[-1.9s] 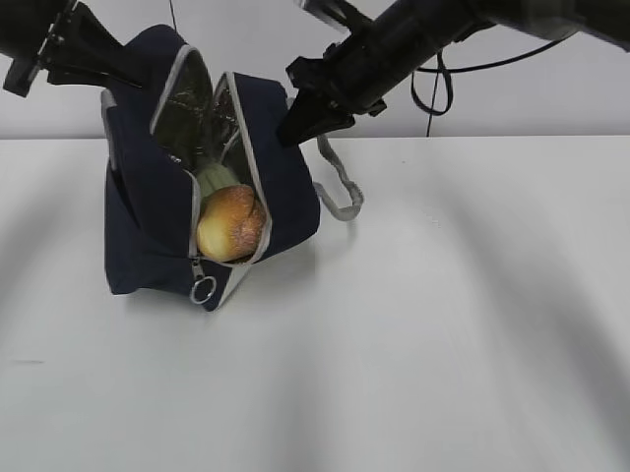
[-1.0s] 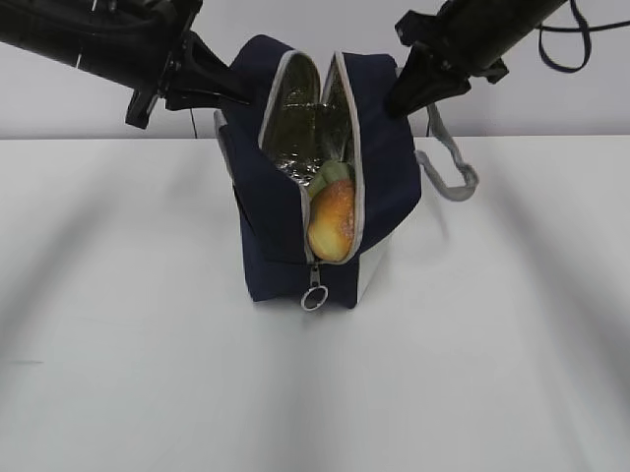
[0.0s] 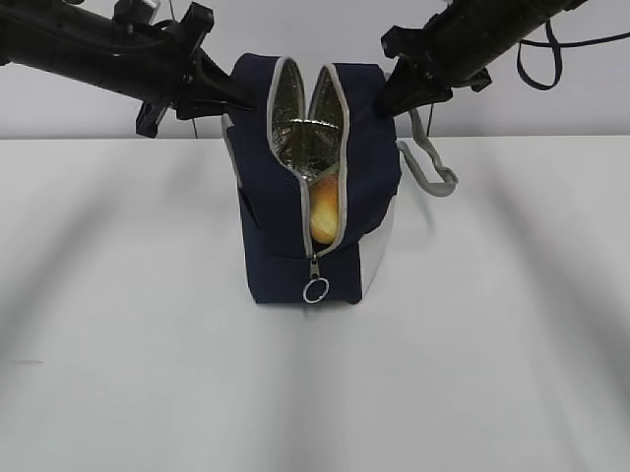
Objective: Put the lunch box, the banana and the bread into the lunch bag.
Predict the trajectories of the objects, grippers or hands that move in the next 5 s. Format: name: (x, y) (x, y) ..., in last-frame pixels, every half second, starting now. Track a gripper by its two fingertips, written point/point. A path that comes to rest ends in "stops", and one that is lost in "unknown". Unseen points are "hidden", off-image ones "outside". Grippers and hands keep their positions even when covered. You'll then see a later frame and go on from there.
navy lunch bag: (315, 177) (314, 175) (325, 183) stops
golden bread roll: (326, 209) (326, 208) (346, 207) (352, 207) (356, 207) stops
robot's left gripper: (257, 103)/(257, 102) (257, 104)/(259, 101) (256, 116)/(267, 96) (237, 137)/(253, 111) (189, 84)/(209, 60) (156, 54)/(178, 30) (156, 46)/(179, 24) (155, 52)/(179, 33) (154, 57)/(178, 39) (152, 61)/(176, 44) (153, 62)/(177, 45)
robot's right gripper: (369, 118)/(369, 118) (361, 110)/(365, 111) (339, 96)/(361, 105) (366, 62)/(389, 63) (393, 14)/(420, 16) (425, 80)/(453, 77) (423, 212)/(447, 200) (416, 218)/(434, 206) (394, 262)/(408, 247) (427, 308)/(441, 294) (413, 317)/(429, 304)

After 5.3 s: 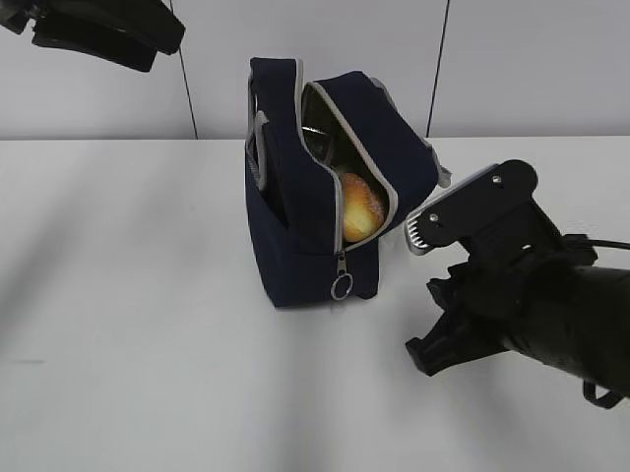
robot's right gripper: (423, 305)/(440, 291) (373, 349)/(409, 325) (366, 328)/(402, 300) (347, 339)/(373, 309) (334, 330)/(359, 299) (320, 319)/(345, 288) (315, 326)/(339, 296) (305, 322)/(323, 299) (316, 321)/(326, 308) (327, 306)/(334, 299) (336, 315)/(336, 314)

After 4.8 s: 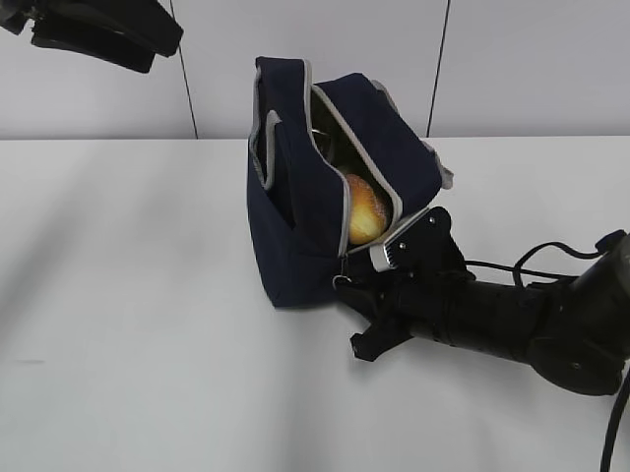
navy lunch bag: (333, 183) (334, 183) (333, 182) (331, 182) (318, 183) (311, 180) (302, 171) (296, 170) (292, 171) (287, 171) (285, 171)
golden bread roll: (362, 209) (364, 210) (363, 209) (361, 208) (337, 206) hidden hidden hidden hidden hidden hidden
robot's left gripper: (152, 63)/(174, 48) (148, 66)/(171, 52) (148, 66)/(172, 52) (148, 66)/(172, 52) (148, 66)/(172, 52) (148, 66)/(172, 52) (148, 66)/(172, 52) (153, 108)/(176, 99) (183, 145)/(202, 141) (188, 137)/(207, 136) (205, 133)/(223, 134)
robot's right gripper: (331, 305)/(333, 303) (335, 306)/(336, 306) (335, 280)/(336, 280) (336, 253)/(336, 253) (306, 232)/(306, 231) (295, 205)/(295, 205) (275, 142)/(275, 142) (266, 96)/(267, 96) (256, 83)/(257, 83) (249, 70)/(250, 70) (244, 70)/(244, 69)

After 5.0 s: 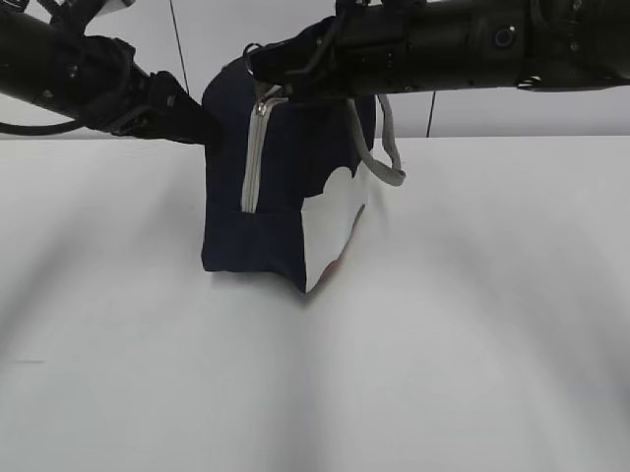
navy lunch bag: (285, 171) (285, 171) (285, 171) (286, 172) (284, 173) (279, 185) (275, 196) (271, 204) (268, 213) (266, 219) (267, 220)
robot's left gripper: (207, 131)/(225, 132) (225, 128)/(229, 128) (230, 132)/(230, 132) (230, 143)/(231, 143) (230, 155)/(230, 156) (225, 179)/(225, 179) (214, 208)/(214, 208) (194, 230)/(194, 230) (190, 233)/(190, 233) (193, 143)/(206, 142) (183, 48)/(209, 36)
robot's right gripper: (244, 70)/(244, 69) (243, 71)/(243, 71) (242, 68)/(242, 68) (247, 47)/(247, 47) (253, 18)/(253, 18) (251, 28)/(251, 28) (254, 39)/(254, 39) (268, 55)/(268, 55) (266, 73)/(267, 74) (260, 69)/(260, 69) (258, 73)/(258, 73)

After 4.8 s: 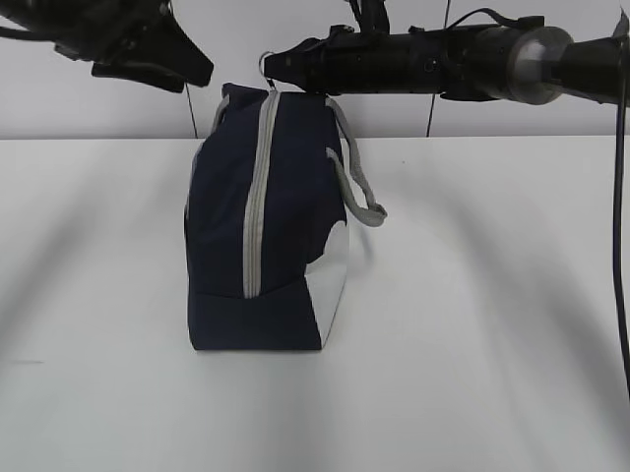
robot's left gripper: (186, 80)/(209, 73) (199, 81)/(228, 66) (208, 85)/(235, 67) (219, 94)/(245, 75) (228, 99)/(253, 81) (241, 97)/(244, 95) (245, 103)/(246, 102) (256, 101)/(257, 100) (261, 88)/(262, 88) stops
robot's right gripper: (258, 72)/(258, 72) (258, 73)/(258, 73) (258, 75)/(258, 75) (258, 75)/(258, 75) (258, 75)/(258, 75) (258, 75)/(258, 75) (254, 67)/(254, 68) (268, 57)/(268, 57) (272, 61)/(272, 61) (270, 84)/(270, 84) (270, 89)/(271, 89)

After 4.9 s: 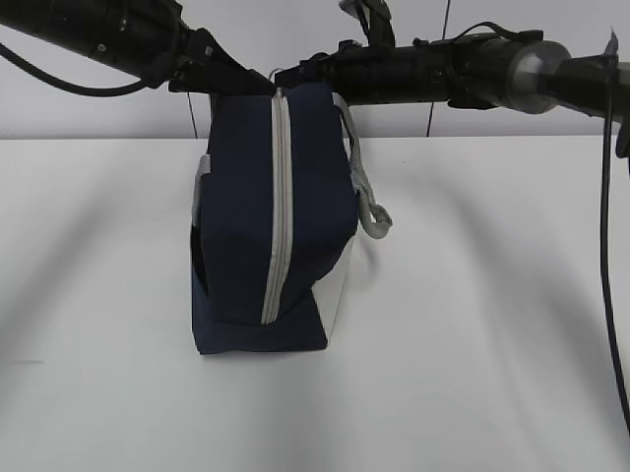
navy lunch bag: (274, 217) (266, 213) stops
robot's left gripper: (259, 90)/(260, 90) (257, 79)/(258, 79) (218, 56)/(242, 48) (179, 95)/(205, 80) (85, 93)/(118, 84) outside outside outside stops
robot's right gripper: (270, 89)/(270, 89) (271, 69)/(288, 70) outside/(270, 1) outside (277, 43)/(291, 61) (358, 141)/(378, 148) (436, 220)/(460, 220) (445, 225)/(470, 224) (441, 230)/(465, 229) (440, 234)/(463, 232) (446, 226)/(471, 224)

